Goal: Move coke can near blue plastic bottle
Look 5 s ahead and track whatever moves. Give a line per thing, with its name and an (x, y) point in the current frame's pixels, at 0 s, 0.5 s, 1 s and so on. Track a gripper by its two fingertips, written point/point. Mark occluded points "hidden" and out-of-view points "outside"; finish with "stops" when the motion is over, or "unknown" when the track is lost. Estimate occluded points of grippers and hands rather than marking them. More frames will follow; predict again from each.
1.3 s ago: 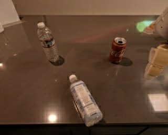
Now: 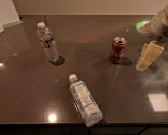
red coke can: (117, 50) (117, 50) (117, 50) (117, 50) (117, 50) (117, 50) (117, 50) (118, 51) (118, 54) (115, 59) (109, 66)
robot gripper: (139, 70)/(139, 30) (134, 65)/(136, 29) (129, 60)/(133, 28) (124, 56)/(129, 29) (120, 55)/(125, 33) (117, 55)/(120, 37) (115, 52)/(117, 43) (115, 53)/(117, 44) (115, 56)/(117, 46) (113, 62)/(115, 50) (108, 70)/(108, 56)

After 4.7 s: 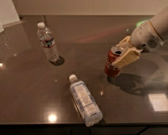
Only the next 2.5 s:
red coke can: (114, 61) (107, 69) (103, 74) (100, 78) (99, 79) (98, 80)
robot gripper: (113, 65)/(114, 52) (106, 73)/(106, 58) (102, 79)/(101, 63) (99, 82)/(98, 66) (97, 84)/(97, 67) (96, 85)/(96, 68)

